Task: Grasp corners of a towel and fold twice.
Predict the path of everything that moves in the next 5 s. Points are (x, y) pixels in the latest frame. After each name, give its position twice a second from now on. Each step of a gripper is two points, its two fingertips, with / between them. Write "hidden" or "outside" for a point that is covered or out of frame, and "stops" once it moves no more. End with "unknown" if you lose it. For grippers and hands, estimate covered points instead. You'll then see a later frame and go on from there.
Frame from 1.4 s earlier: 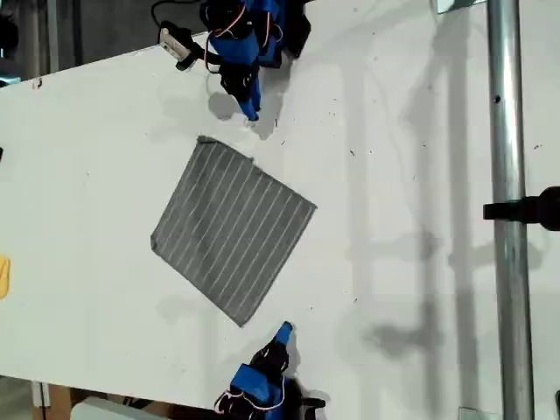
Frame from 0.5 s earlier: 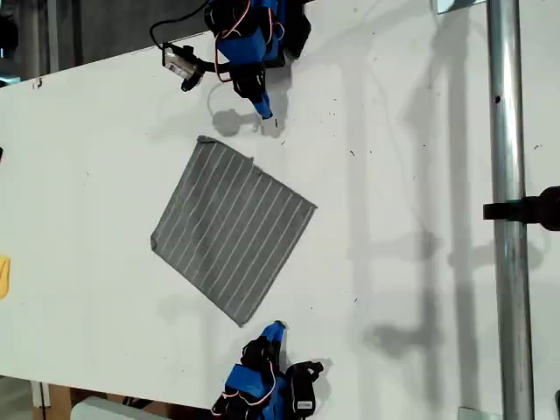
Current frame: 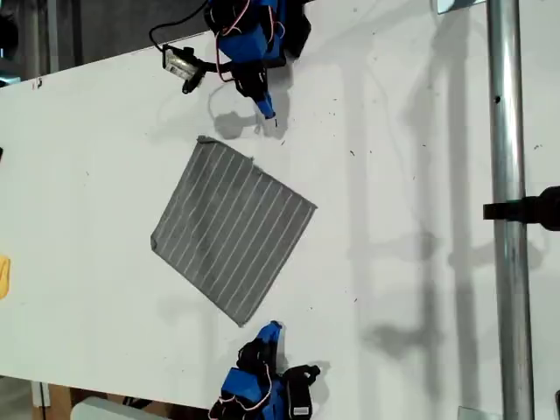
robot's left gripper: (276, 327)/(276, 327) (242, 341)/(242, 340) (210, 330)/(210, 330) (208, 327)/(208, 326) (214, 329)/(214, 328) (210, 332)/(210, 332) (211, 335)/(211, 334) (212, 333)/(212, 332) (202, 322)/(205, 300) (229, 318)/(232, 295) (241, 317)/(244, 295)
robot's right gripper: (267, 117)/(267, 117) (258, 139)/(258, 138) (255, 170)/(255, 170) (265, 196)/(259, 180) (279, 195)/(268, 175) (288, 198)/(277, 179) (289, 191)/(286, 187) (288, 192)/(288, 191) stops

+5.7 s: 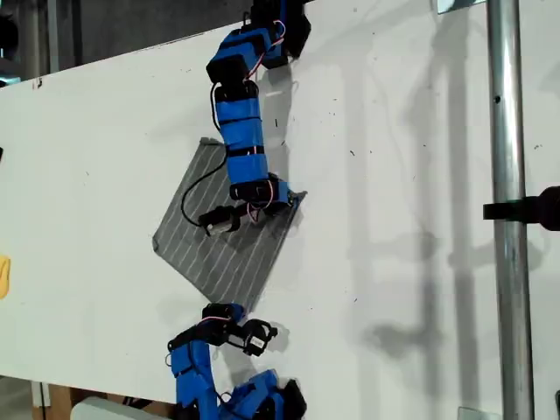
gray striped towel: (227, 225) (256, 231) (270, 234) (262, 233) (253, 230) (244, 227) (236, 225) stops
robot's left gripper: (238, 314)/(238, 313) (265, 311)/(265, 310) (312, 321)/(312, 320) (252, 302)/(252, 301) (187, 289)/(187, 288) (205, 284)/(205, 284) (220, 283)/(220, 282) (225, 293)/(227, 281) (220, 324)/(219, 305) (253, 321)/(252, 316) (278, 320)/(278, 318)
robot's right gripper: (292, 191)/(292, 190) (306, 187)/(306, 187) (342, 184)/(341, 184) (274, 180)/(274, 179) (205, 175)/(205, 174) (223, 162)/(223, 161) (253, 171)/(253, 170) (260, 168)/(259, 165) (236, 126)/(236, 105) (261, 104)/(267, 83) (261, 124)/(269, 93)

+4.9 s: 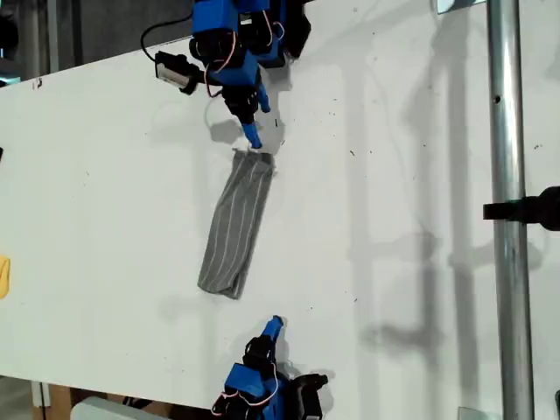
gray striped towel: (237, 225) (237, 225) (233, 234) (241, 191) (255, 151) (254, 169) (257, 151) (261, 137) (262, 167) (265, 196) (265, 196)
robot's right gripper: (262, 115)/(270, 86) (256, 149)/(262, 120) (244, 175)/(247, 158) (254, 133)/(254, 132) (251, 104)/(251, 102) (257, 160)/(257, 159) (250, 110)/(250, 108) (257, 91)/(257, 89) (227, 157)/(230, 146) (197, 154)/(203, 147) (239, 120)/(239, 119)

